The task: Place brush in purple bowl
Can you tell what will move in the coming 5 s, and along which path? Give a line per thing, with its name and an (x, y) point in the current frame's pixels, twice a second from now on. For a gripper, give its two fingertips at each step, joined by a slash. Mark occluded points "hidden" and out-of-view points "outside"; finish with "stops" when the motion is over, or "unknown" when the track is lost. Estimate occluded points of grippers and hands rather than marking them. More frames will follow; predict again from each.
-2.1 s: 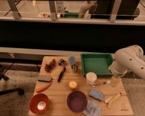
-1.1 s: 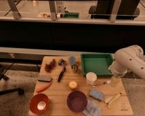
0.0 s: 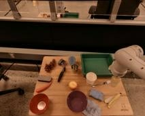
robot's right gripper: (114, 86)/(110, 70) (114, 86)/(109, 70) (112, 86)/(106, 69) (108, 86)/(101, 70) (104, 86)/(95, 70) (100, 85)/(91, 70) (97, 84)/(87, 70) (94, 83)/(84, 70) (89, 84)/(78, 71) (86, 83)/(75, 71) (83, 84)/(72, 72)

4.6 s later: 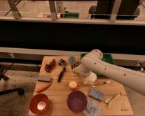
robot's right gripper: (85, 83)/(74, 71) (83, 84)/(71, 72) (78, 84)/(67, 73) (74, 84)/(62, 73) (73, 82)/(62, 72) (72, 80)/(61, 71) (71, 78)/(60, 69) (69, 78)/(58, 70) (69, 78)/(58, 70) (69, 78)/(58, 70) (68, 78)/(57, 70)

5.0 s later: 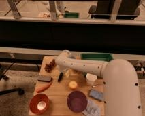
robot's right gripper: (68, 78)/(57, 70) (68, 77)/(57, 69) (69, 76)/(58, 69) (68, 77)/(57, 69) (68, 77)/(57, 70) (68, 77)/(57, 70) (67, 77)/(57, 70) (65, 76)/(59, 72) (63, 73)/(62, 73) stops

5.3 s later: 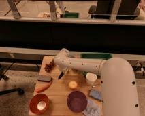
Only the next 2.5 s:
black-handled metal scoop: (64, 68) (64, 68) (65, 69) (65, 69) (67, 68) (68, 67)

